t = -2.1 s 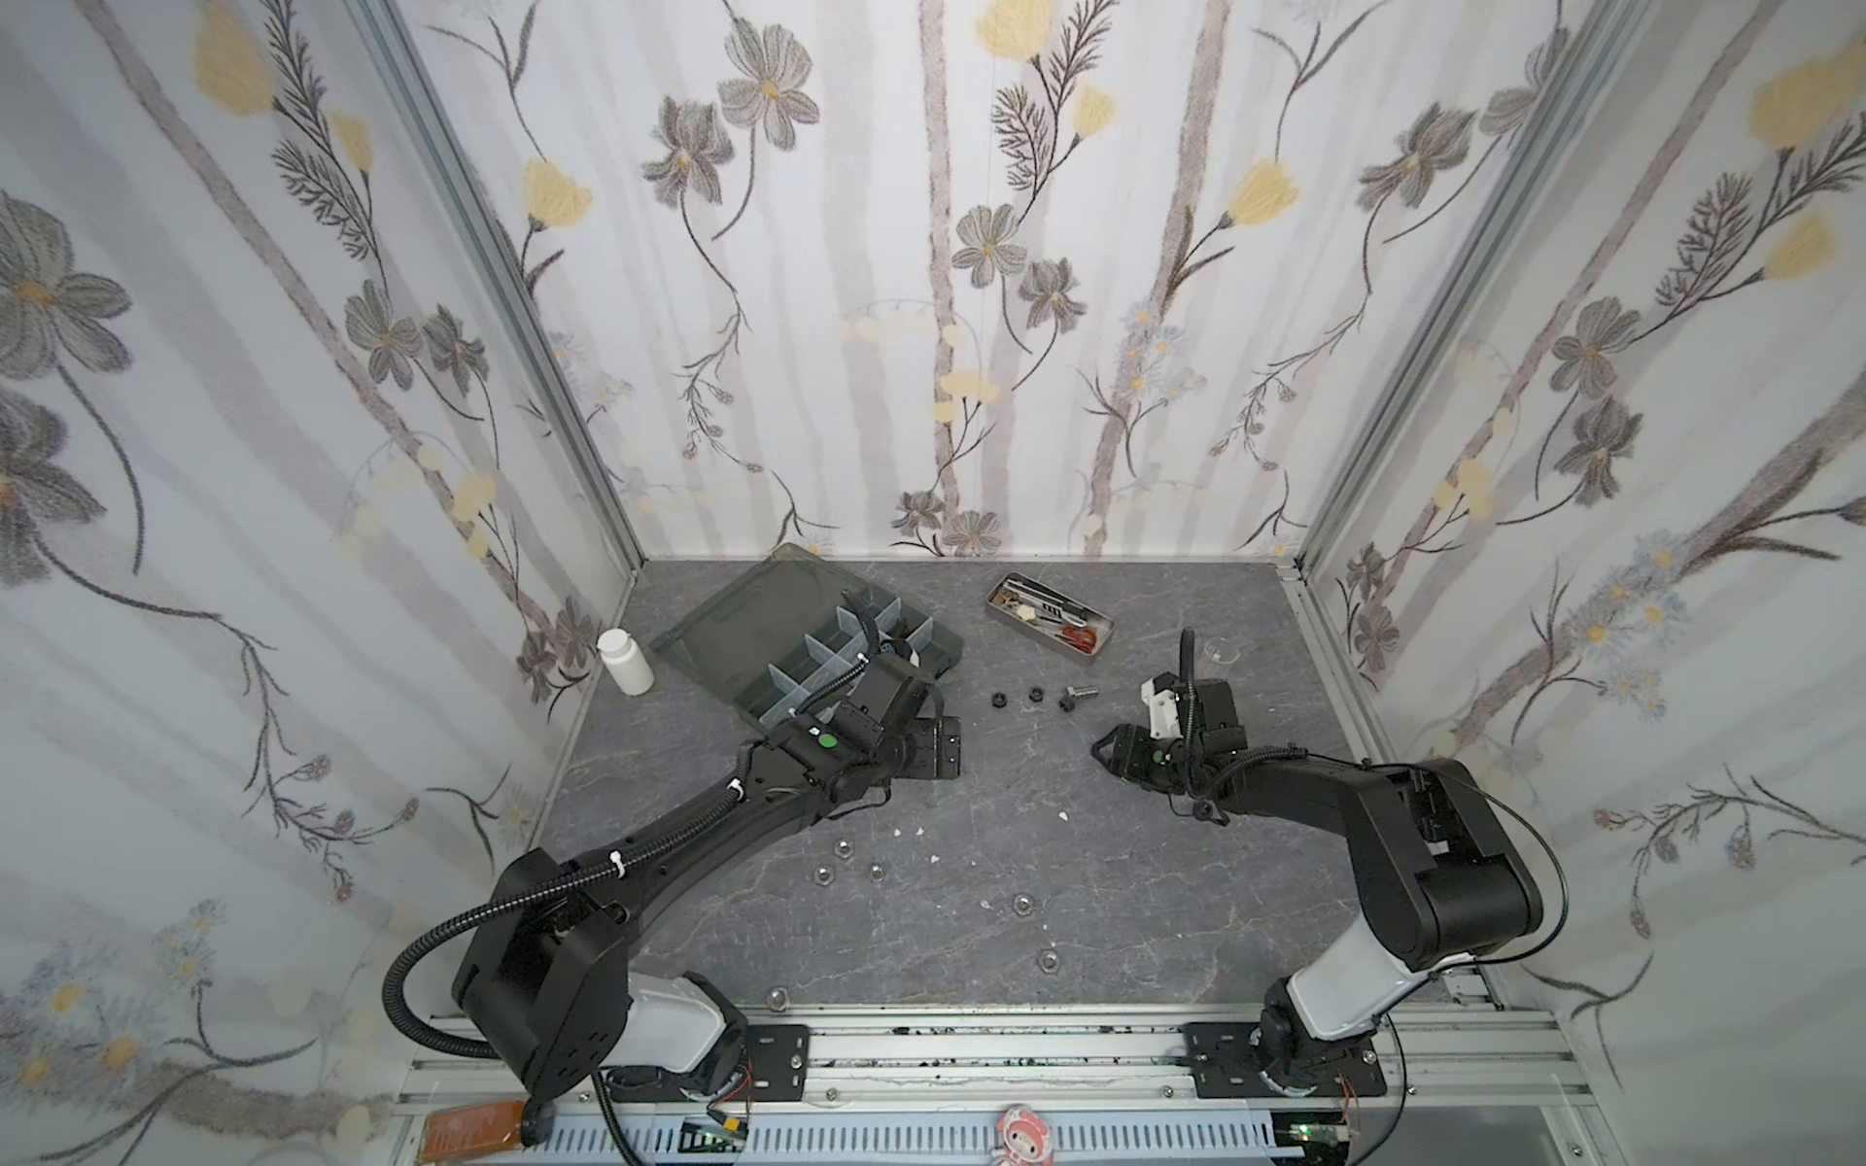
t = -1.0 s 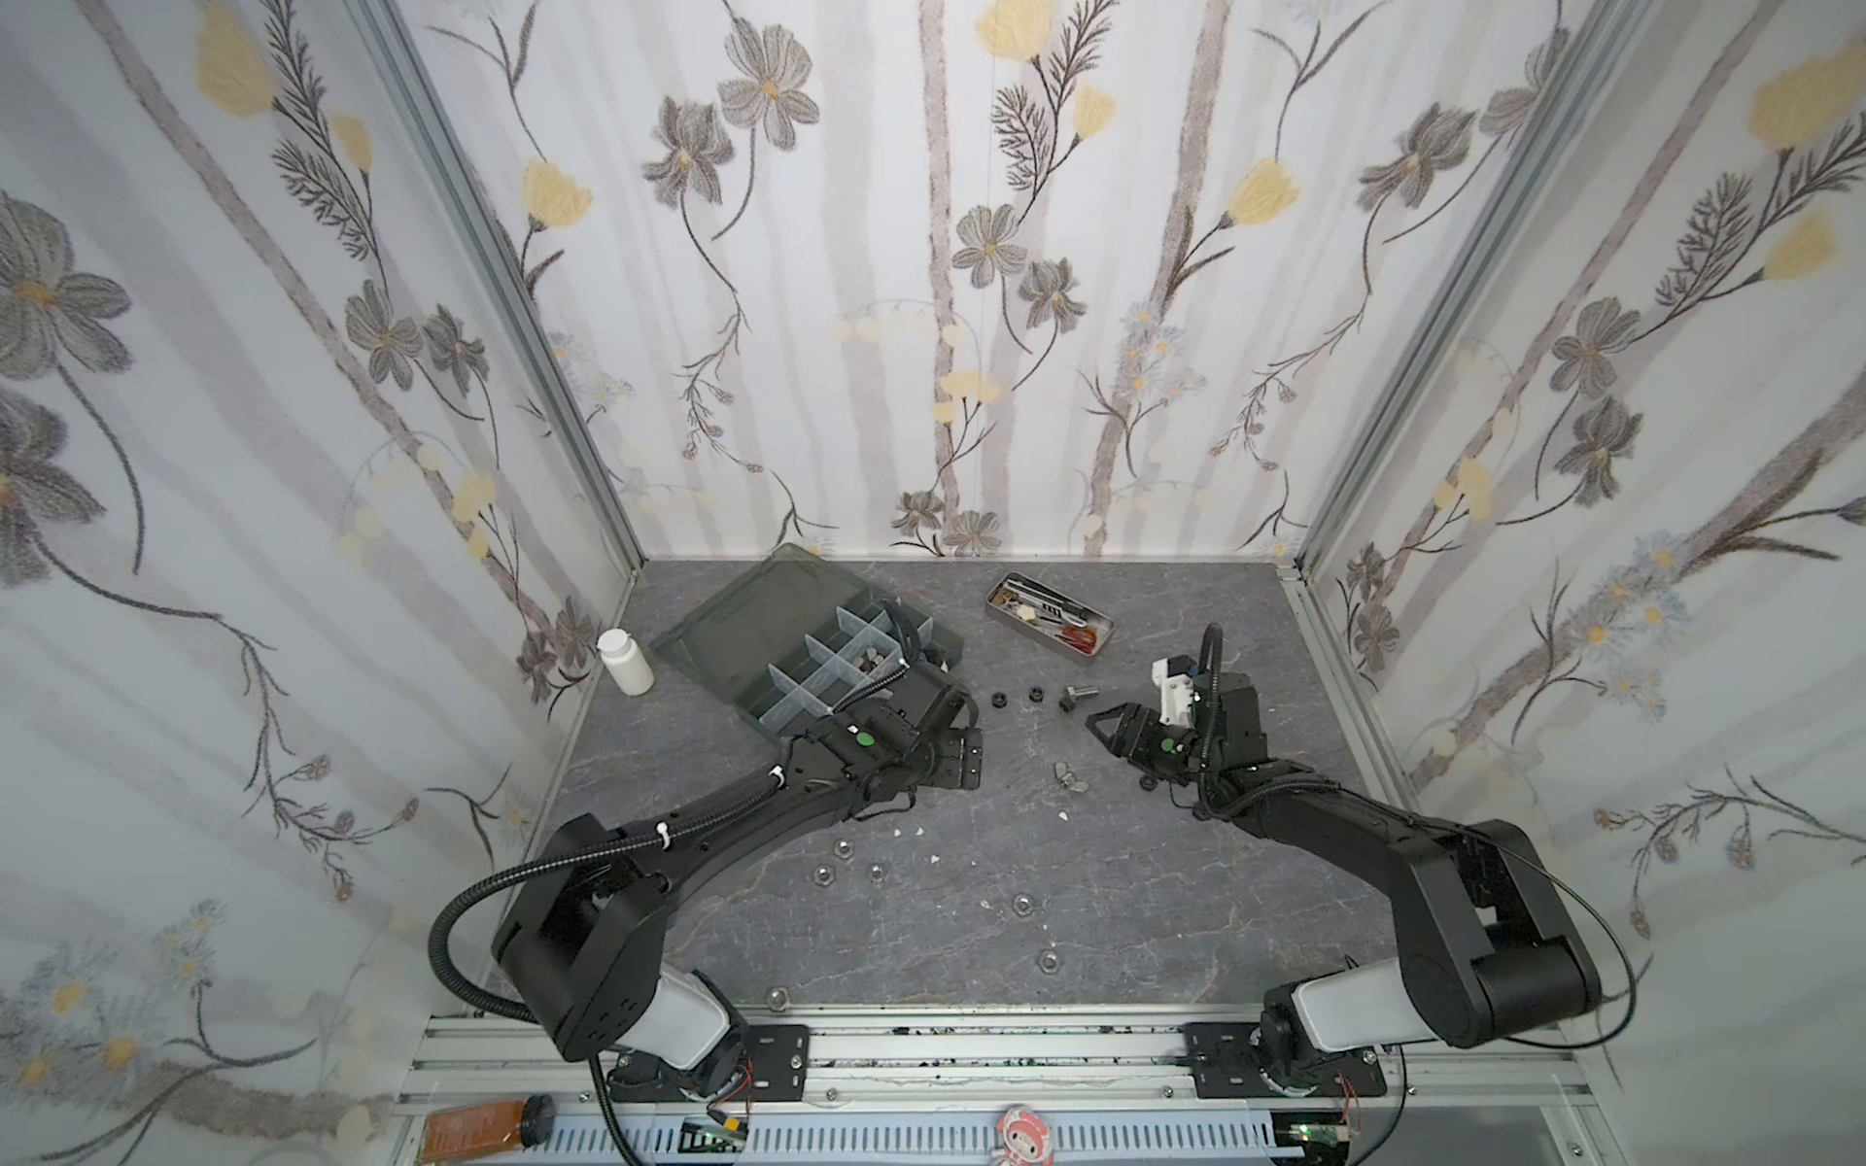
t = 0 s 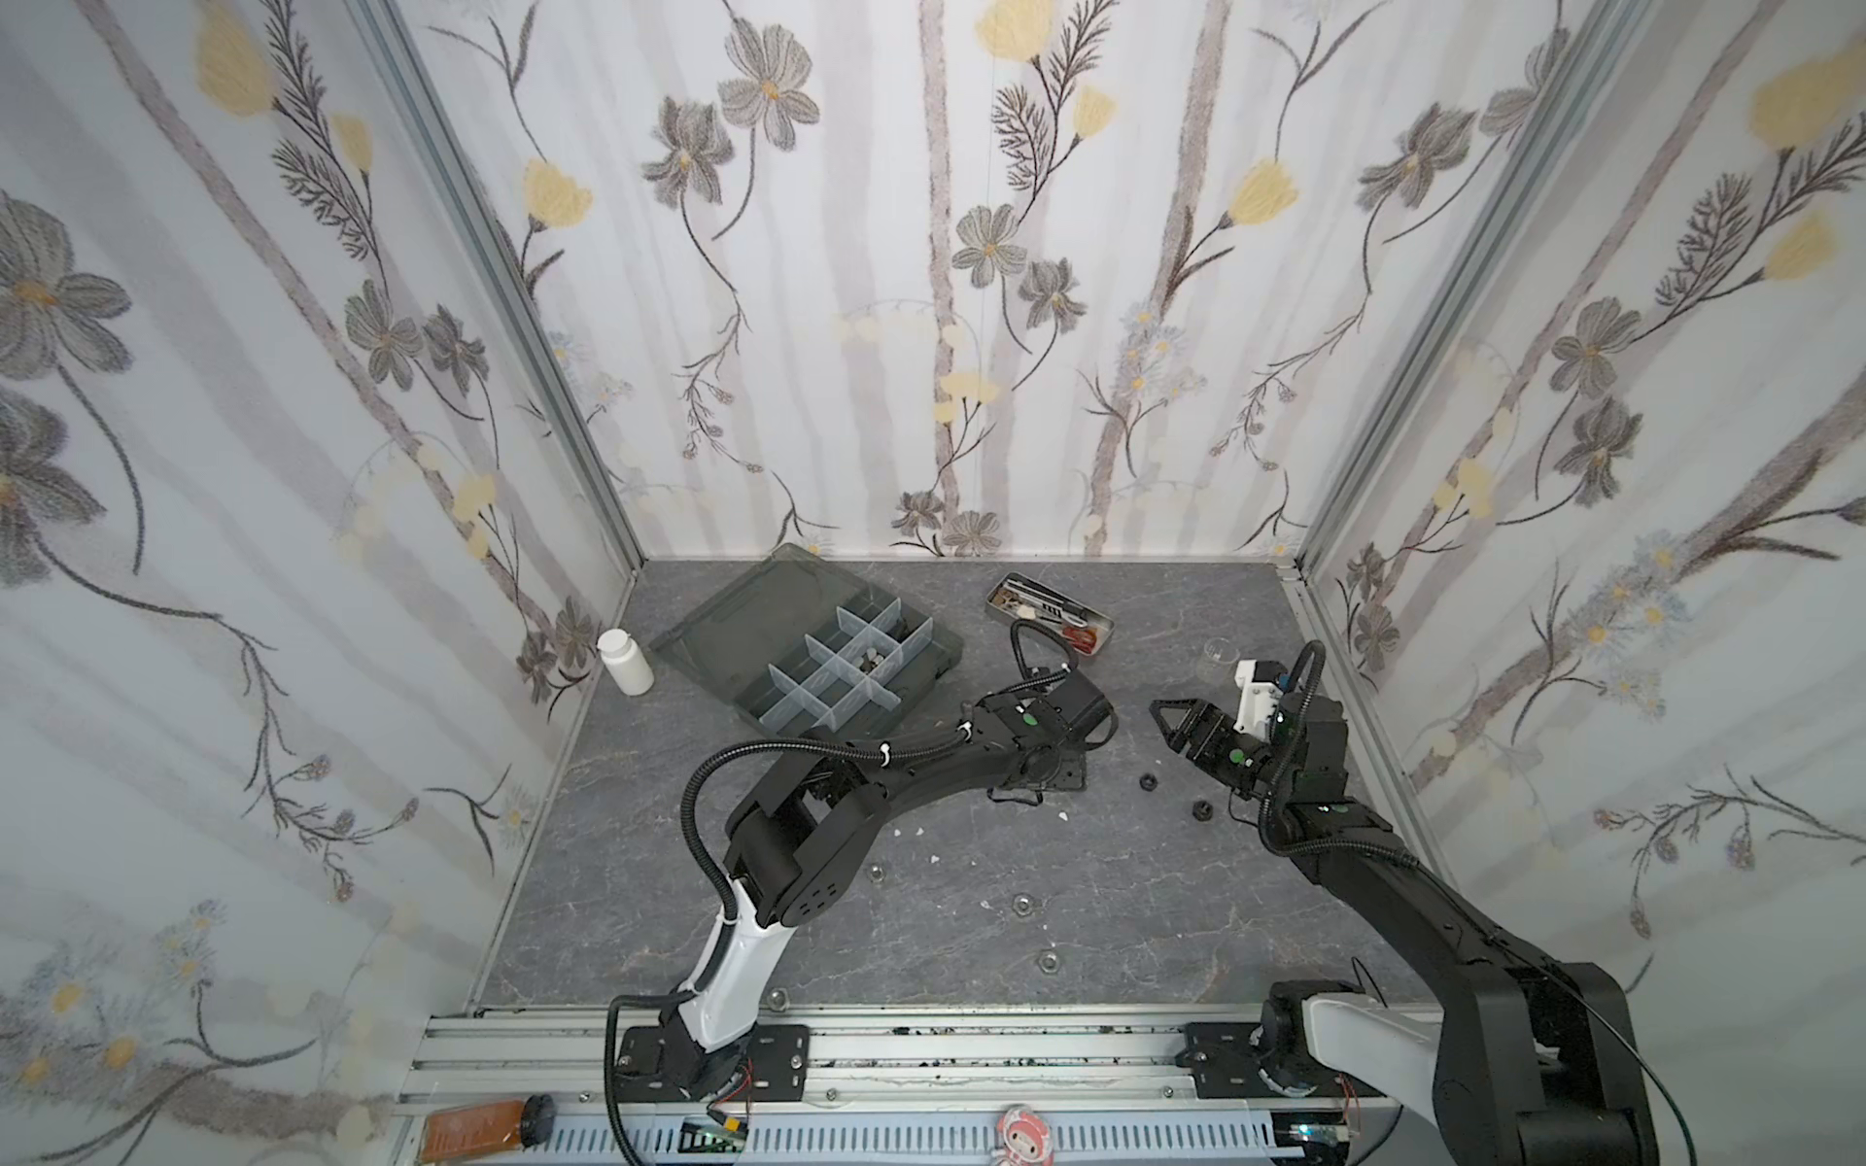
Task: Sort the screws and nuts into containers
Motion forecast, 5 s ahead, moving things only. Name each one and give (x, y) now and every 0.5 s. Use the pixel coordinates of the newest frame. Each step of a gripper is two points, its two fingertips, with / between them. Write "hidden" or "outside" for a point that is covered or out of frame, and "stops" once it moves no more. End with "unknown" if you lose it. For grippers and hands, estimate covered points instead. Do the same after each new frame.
left gripper: (1085, 764)/(1079, 790) (1088, 758)/(1076, 781) (1088, 761)/(1076, 781) (1086, 769)/(1076, 787) (1085, 777)/(1076, 792) (1084, 774)/(1076, 787) (1082, 768)/(1076, 780) (1035, 705)/(1029, 717) (966, 651)/(957, 663) (919, 625)/(910, 637) (892, 626)/(883, 637)

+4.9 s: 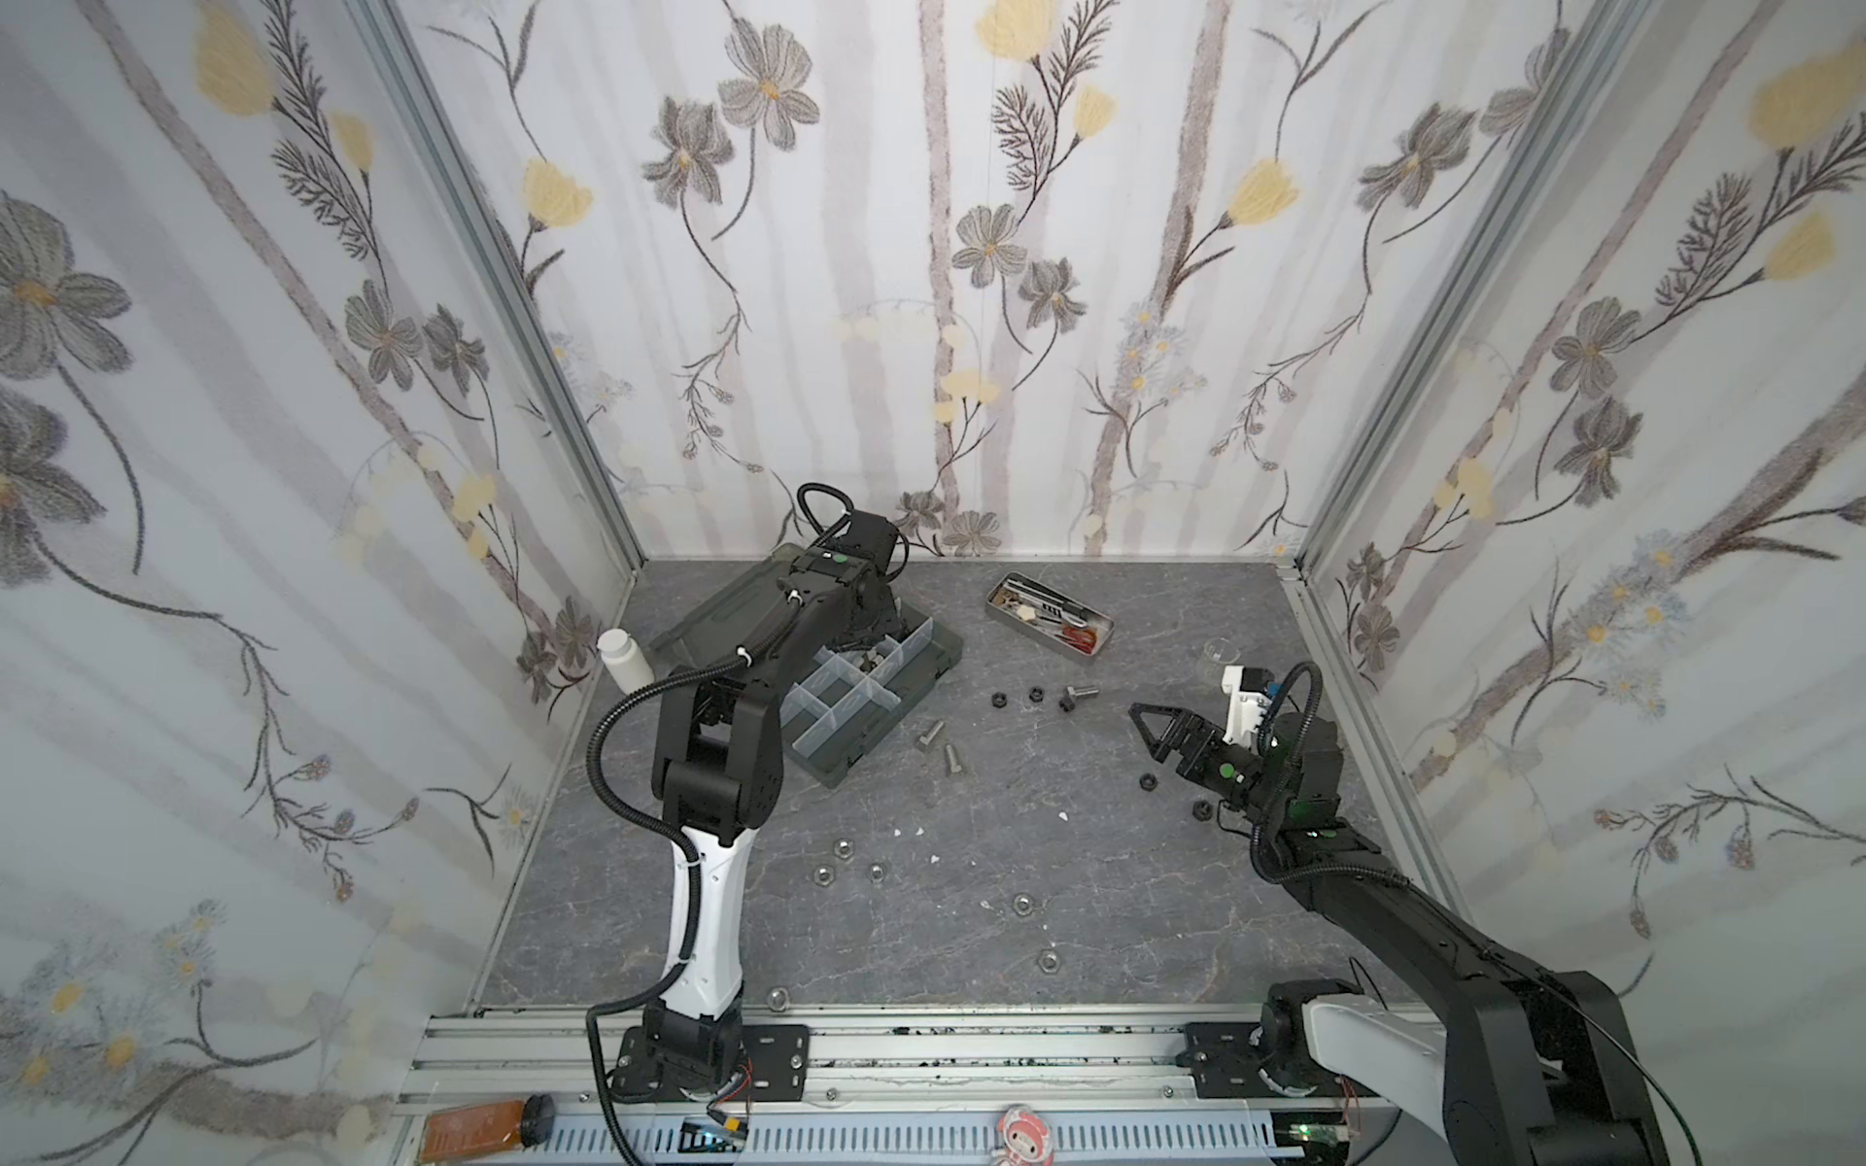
left gripper: (892, 624)/(883, 635) (892, 633)/(881, 644) (898, 618)/(881, 638) (908, 625)/(898, 655) (884, 645)/(882, 679) (852, 669)/(859, 703) (842, 679)/(850, 713) (837, 686)/(846, 719) (832, 692)/(841, 725) (827, 701)/(836, 734) (825, 718)/(834, 753)
right gripper: (1128, 708)/(1155, 755) (1128, 708)/(1155, 755) (1099, 708)/(1128, 752) (1053, 742)/(1077, 781) (1026, 804)/(1050, 841) (1004, 872)/(1028, 908) (1001, 890)/(1023, 923) (1002, 895)/(1022, 926) (1003, 900)/(1021, 929) (996, 871)/(1009, 894) (979, 795)/(988, 810)

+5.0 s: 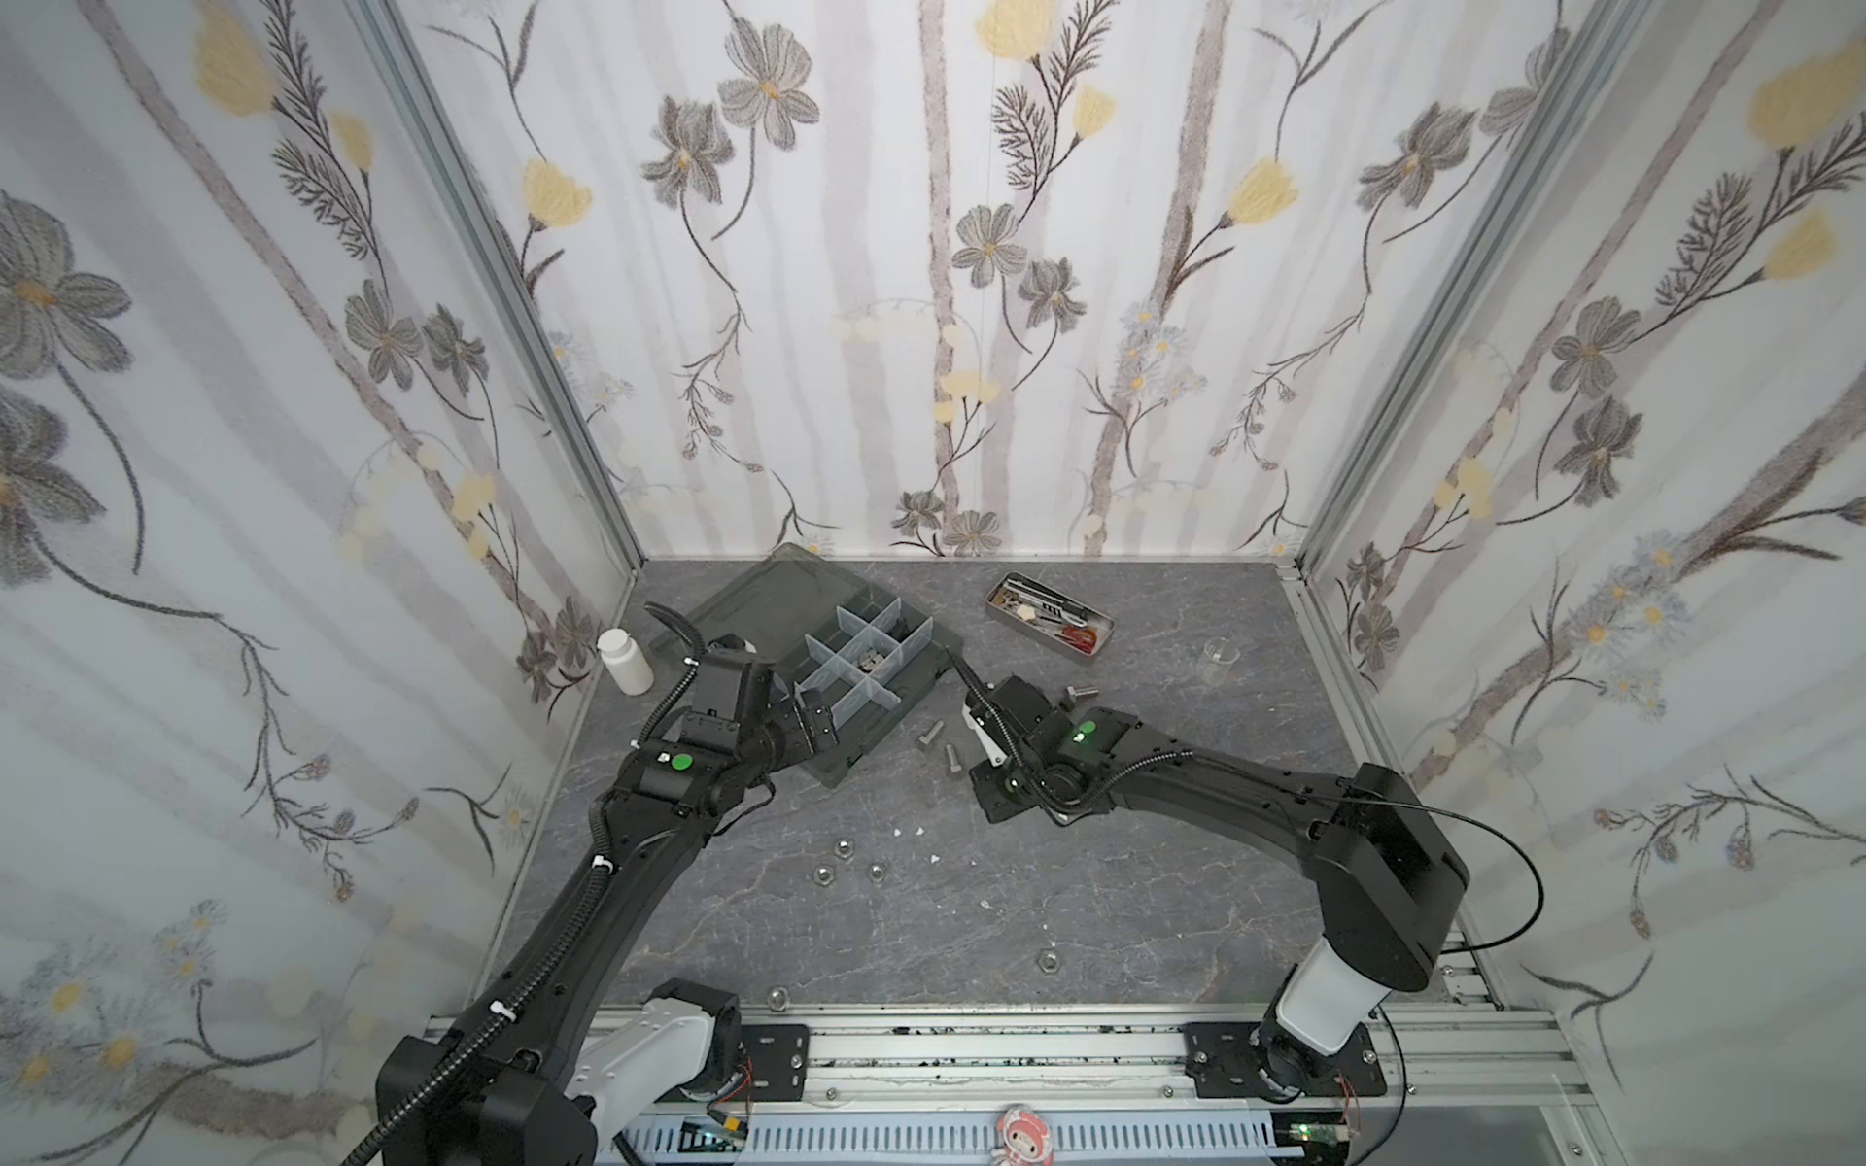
left gripper: (825, 717)/(834, 752) (829, 729)/(838, 763) (831, 738)/(839, 770) (827, 741)/(836, 774) (823, 750)/(832, 784) (833, 777)/(840, 809) (841, 805)/(846, 834) (846, 832)/(847, 858) (848, 854)/(839, 880) stops
right gripper: (980, 802)/(988, 816) (961, 715)/(970, 730) (935, 663)/(943, 678) (926, 652)/(936, 668) (924, 643)/(939, 670) (940, 635)/(958, 665) (963, 640)/(986, 676) (996, 665)/(1025, 712) stops

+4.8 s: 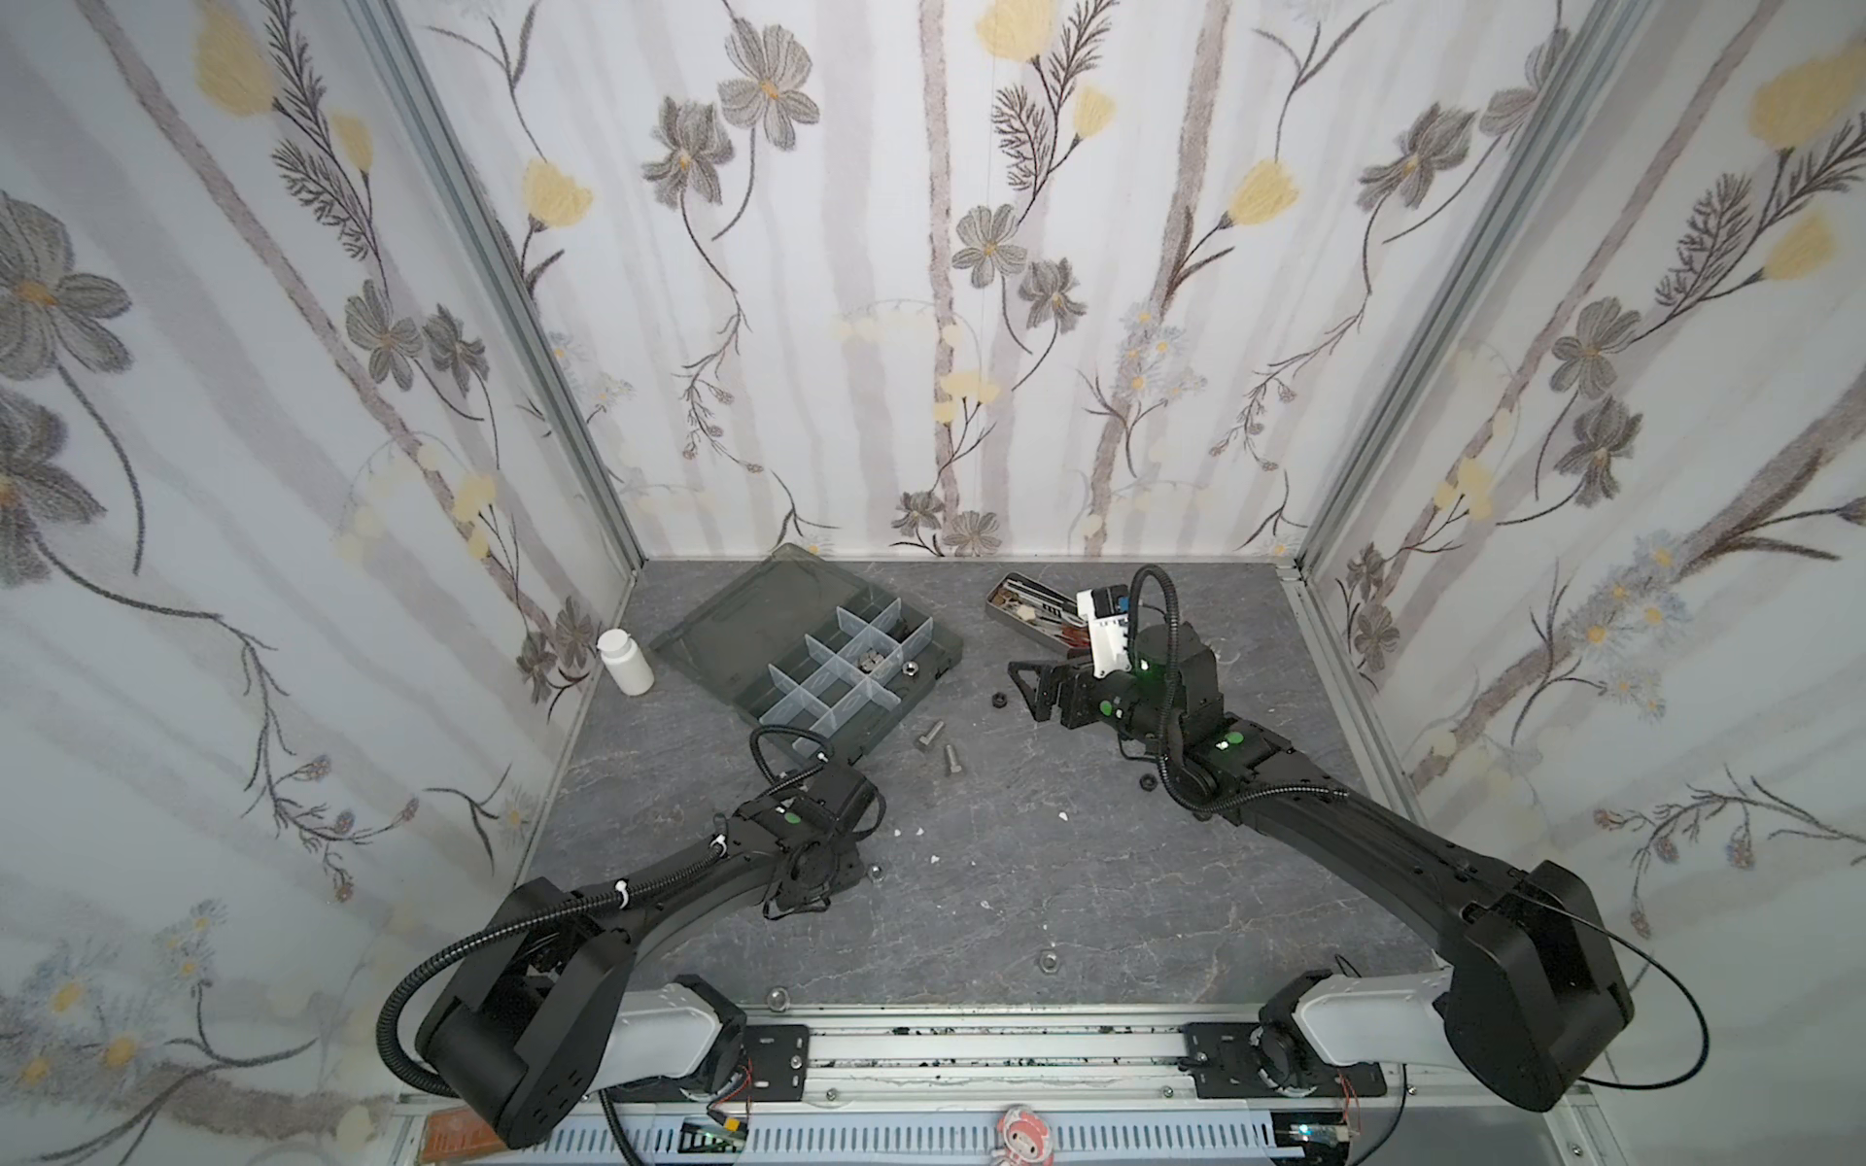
left gripper: (851, 866)/(840, 883) (858, 851)/(850, 867) (876, 794)/(869, 808) (904, 714)/(896, 726) (931, 666)/(923, 677) (936, 657)/(926, 669) (936, 645)/(923, 664) (921, 658)/(910, 684) (906, 689)/(902, 721) (897, 708)/(894, 740) (891, 714)/(888, 743)
right gripper: (1009, 665)/(1038, 717) (1013, 663)/(1040, 715) (1017, 674)/(1043, 724) (1022, 695)/(1048, 742) (1026, 712)/(1051, 759) (1023, 719)/(1046, 765) (1019, 726)/(1044, 771) (1014, 772)/(1037, 812) (1016, 847)/(1039, 882) (1022, 907)/(1048, 944) (1030, 946)/(1059, 984)

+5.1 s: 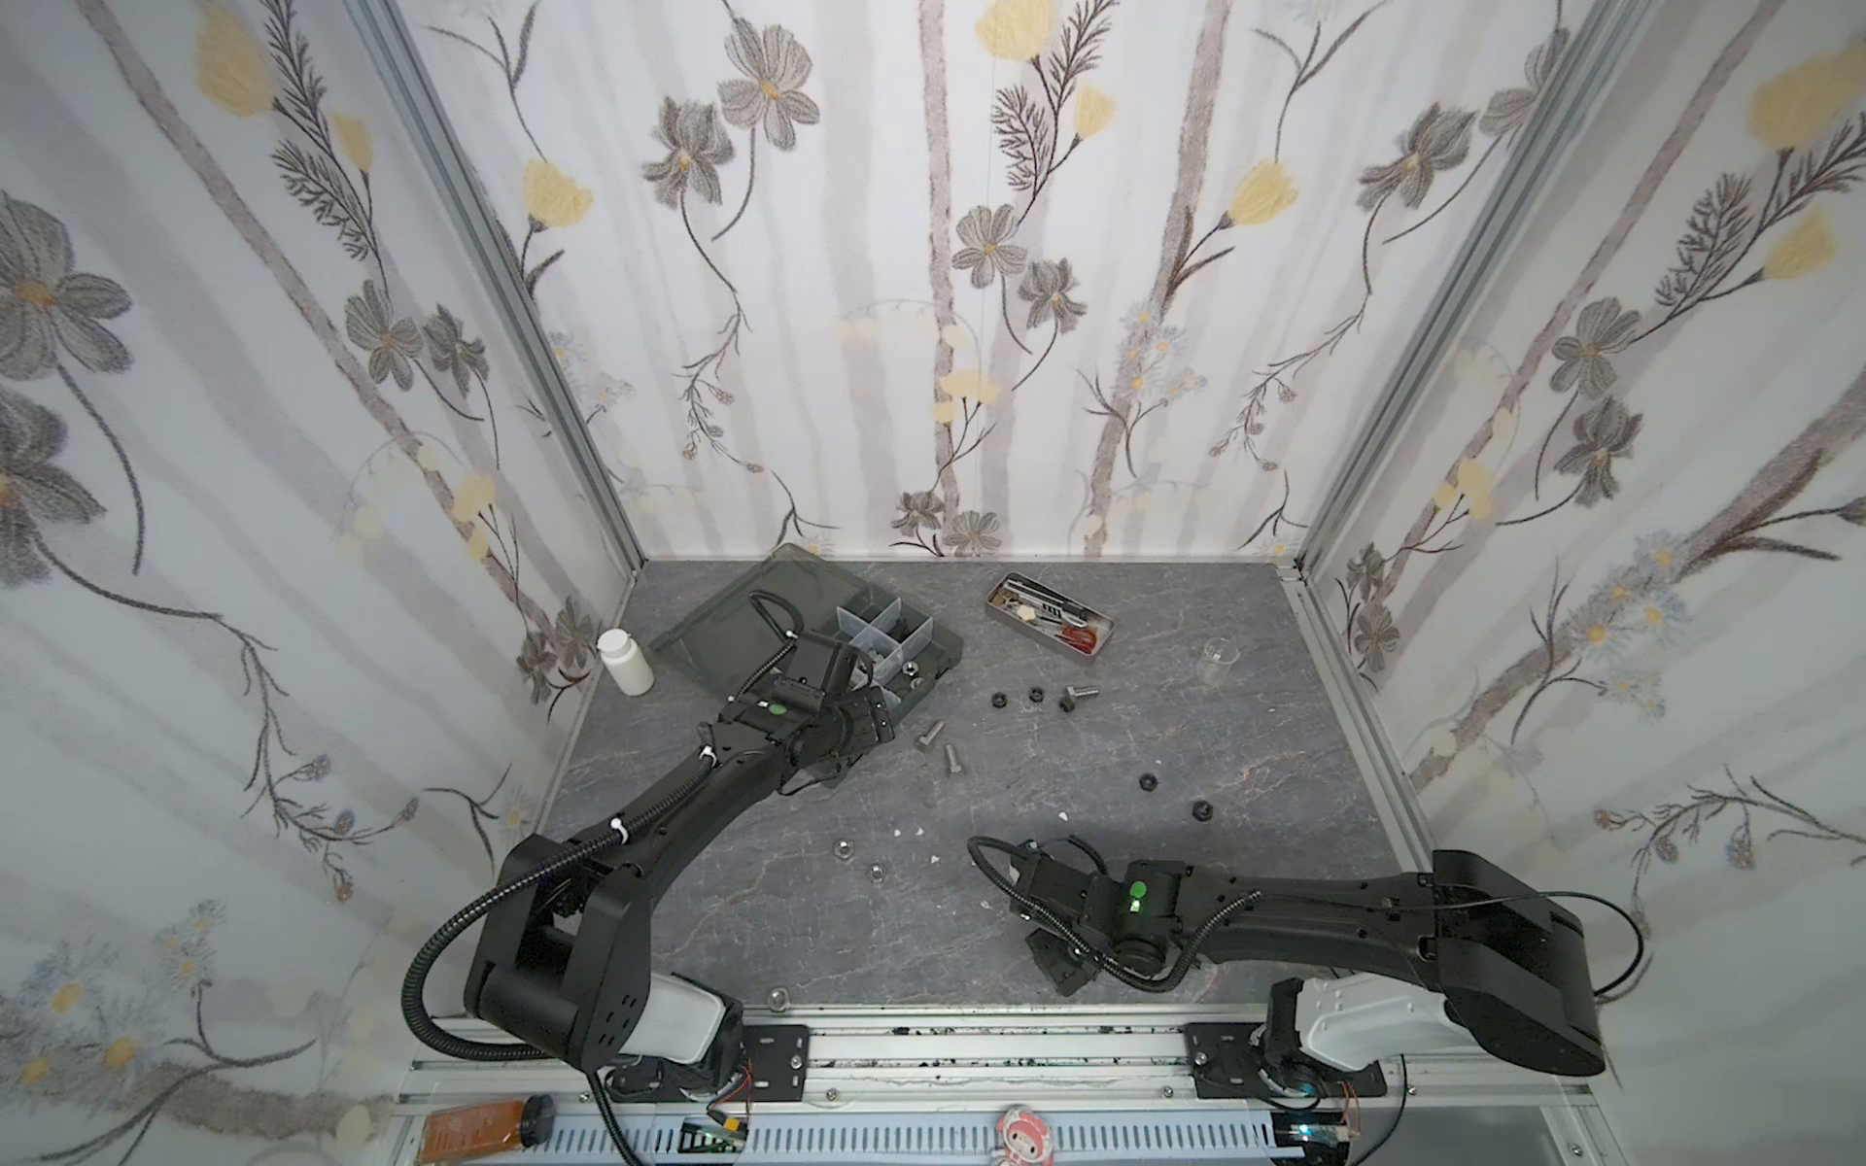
left gripper: (889, 714)/(886, 743) (887, 714)/(884, 743) (883, 716)/(882, 747) (867, 731)/(870, 764) (861, 754)/(864, 788) (864, 762)/(867, 794) (865, 768)/(868, 799) (862, 775)/(865, 805) (857, 789)/(863, 817) (857, 796)/(860, 822) (866, 810)/(863, 837)
right gripper: (1032, 953)/(1061, 991) (1034, 964)/(1055, 993) (1023, 959)/(1039, 982) (997, 901)/(1008, 918) (967, 798)/(976, 815) (946, 703)/(955, 717) (925, 652)/(935, 668) (914, 635)/(930, 656) (911, 632)/(931, 655) (915, 627)/(933, 653) (933, 627)/(953, 656)

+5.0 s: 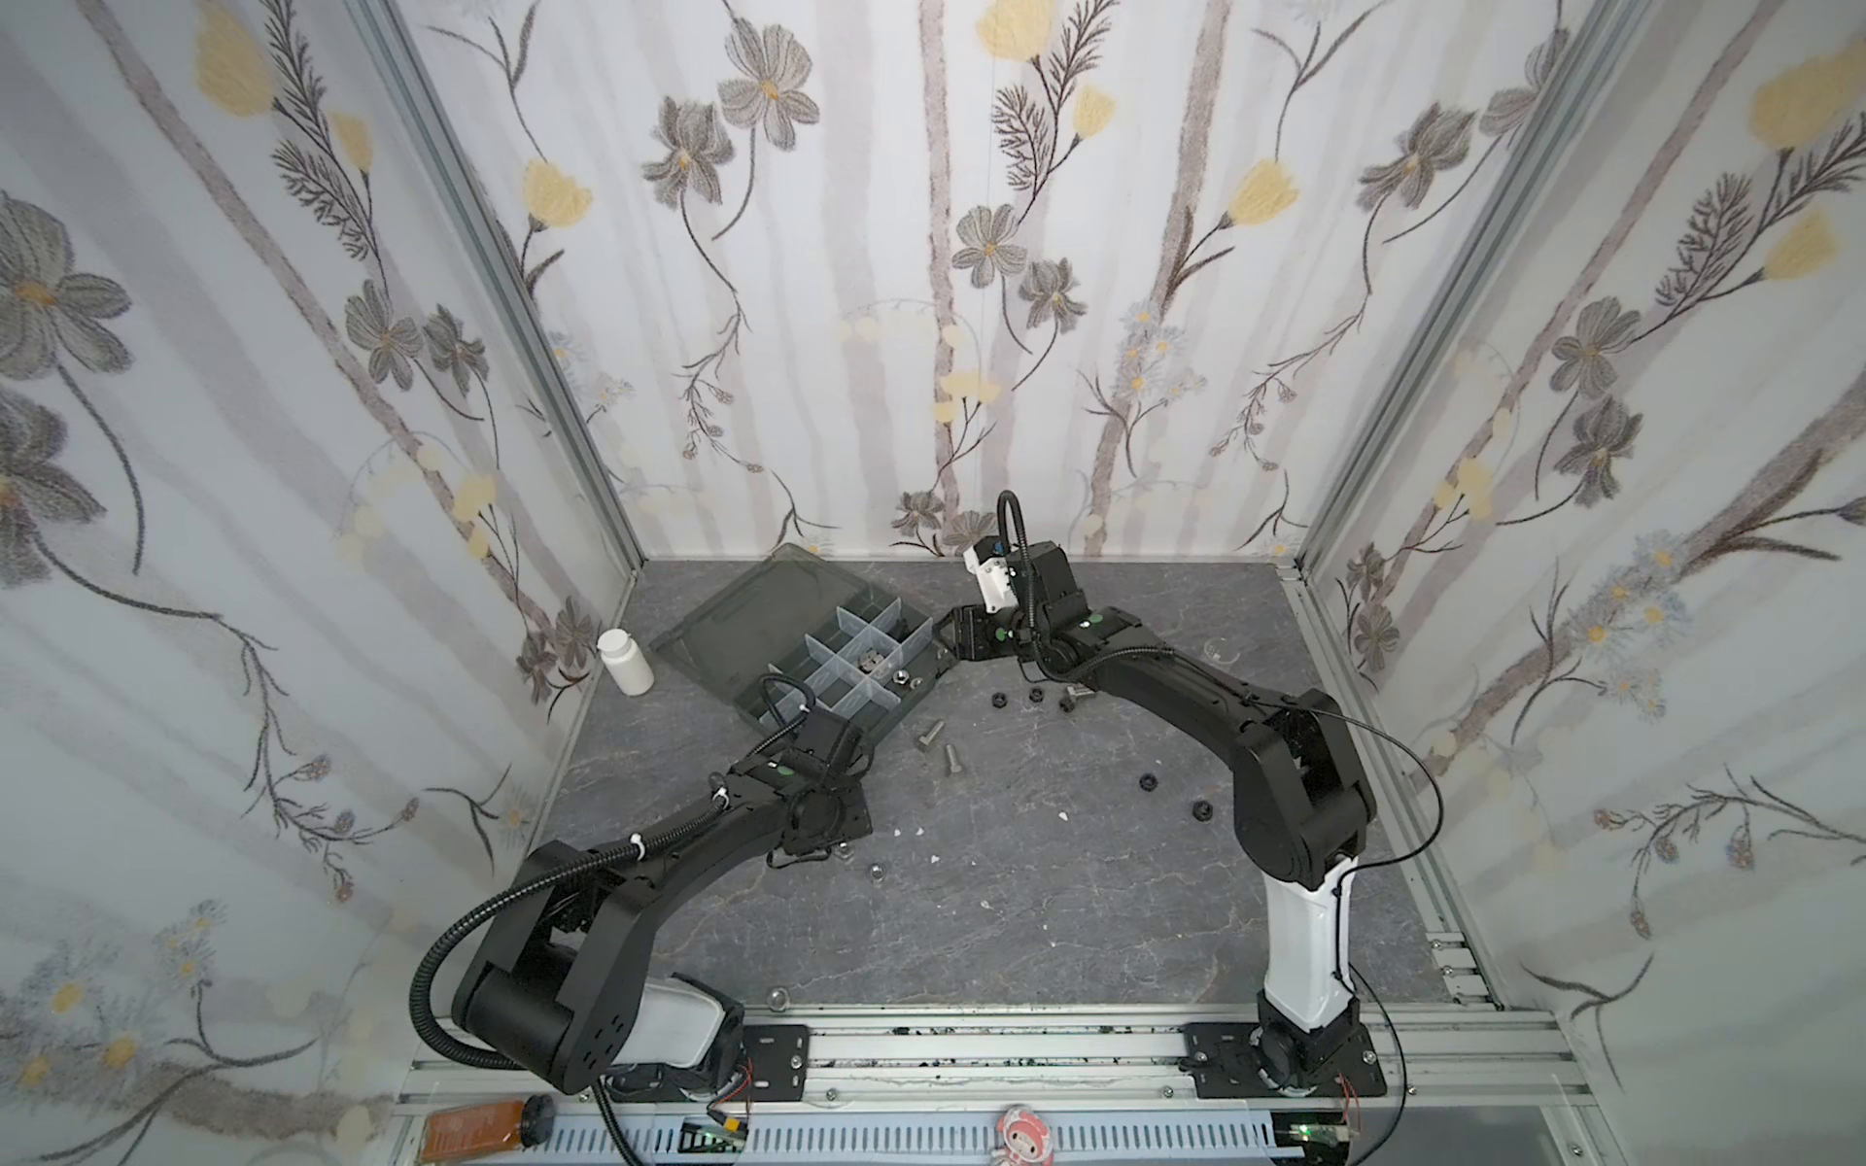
left gripper: (866, 810)/(863, 837) (869, 828)/(863, 848) (872, 823)/(865, 844) (875, 818)/(867, 840) (878, 813)/(869, 837) (875, 833)/(865, 854) (873, 852)/(861, 871) (879, 826)/(868, 842) (892, 770)/(882, 784) (904, 714)/(895, 726) (921, 677)/(913, 688)
right gripper: (933, 627)/(953, 656) (953, 635)/(977, 668) (965, 642)/(989, 675) (977, 649)/(1002, 683) (988, 656)/(1015, 691) (988, 657)/(1015, 692) (988, 658)/(1015, 693) (993, 665)/(1020, 701) (1000, 675)/(1028, 714) (1007, 686)/(1036, 726) (1018, 712)/(1047, 753)

